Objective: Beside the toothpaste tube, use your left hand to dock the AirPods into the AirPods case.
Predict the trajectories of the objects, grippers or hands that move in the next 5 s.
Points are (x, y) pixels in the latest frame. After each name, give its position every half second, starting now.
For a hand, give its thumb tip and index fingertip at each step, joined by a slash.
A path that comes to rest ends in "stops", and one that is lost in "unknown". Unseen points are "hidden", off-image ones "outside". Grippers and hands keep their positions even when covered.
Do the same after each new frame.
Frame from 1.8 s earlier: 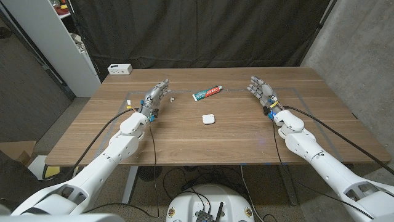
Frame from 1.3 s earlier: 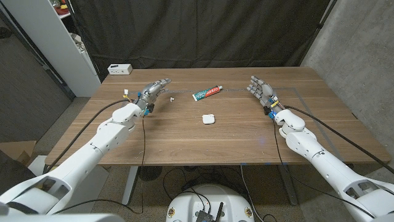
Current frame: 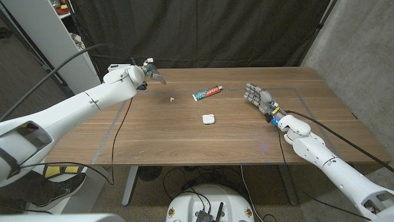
left robot hand: (166, 84)/(160, 78) (167, 82)/(165, 76) (166, 84)/(167, 77) (168, 91)/(170, 85) (169, 95)/(171, 89) (170, 98)/(172, 93) (171, 100)/(172, 95) stops
right robot hand: (256, 88)/(247, 84) (252, 89)/(243, 86) (252, 90)/(243, 87) (253, 92)/(244, 88) (254, 93)/(245, 89) (255, 94)/(247, 90) stops

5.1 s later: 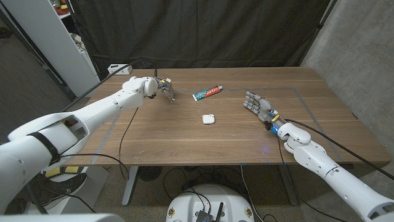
white AirPod earbud: (173, 100) (173, 100) (174, 100) (175, 99) (178, 97) (186, 98) (194, 101) (201, 103) (205, 105) (206, 108) (206, 109)
left robot hand: (172, 102)/(173, 98) (172, 103)/(173, 98) (173, 103)/(174, 99) (174, 102)/(175, 97) (177, 101)/(179, 96) (185, 102)/(186, 97) (194, 104)/(195, 99) (201, 106)/(202, 102) (204, 108)/(205, 104) (205, 111)/(207, 106) (205, 112)/(207, 108)
right robot hand: (255, 97)/(247, 93) (256, 98)/(247, 93) (256, 99)/(247, 94) (256, 99)/(247, 94) (254, 100)/(245, 96) (256, 101)/(246, 97) (261, 103)/(252, 98) (268, 105)/(258, 100) (272, 106)/(262, 101) (275, 106)/(265, 101) (276, 107)/(266, 101)

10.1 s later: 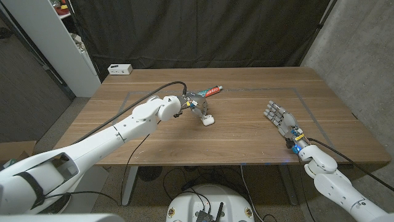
left robot hand: (203, 118)/(206, 115) (203, 118)/(206, 115) (204, 119)/(207, 116) (204, 121)/(207, 117) (205, 123)/(208, 119) (206, 124)/(208, 119) (207, 125)/(209, 120) stops

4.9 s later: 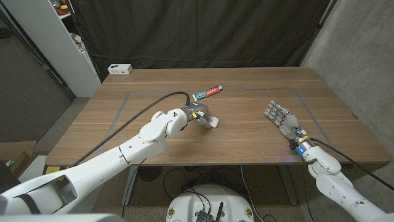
left robot hand: (209, 126)/(211, 120) (209, 125)/(210, 120) (210, 121)/(212, 119) (211, 117)/(214, 119) (215, 114)/(214, 105) (210, 112)/(209, 101) (211, 115)/(209, 103) (212, 117)/(211, 105) (213, 118)/(212, 106) (212, 118)/(209, 107) (208, 122)/(205, 105)

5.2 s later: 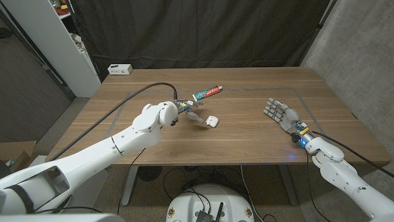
left robot hand: (206, 124)/(203, 104) (203, 131)/(205, 108) (202, 131)/(206, 110) (201, 131)/(207, 112) (201, 132)/(208, 114) (201, 134)/(211, 117) (201, 136)/(209, 122) (201, 136)/(209, 123) (201, 132)/(208, 116) (201, 126)/(206, 108) (201, 122)/(204, 101)

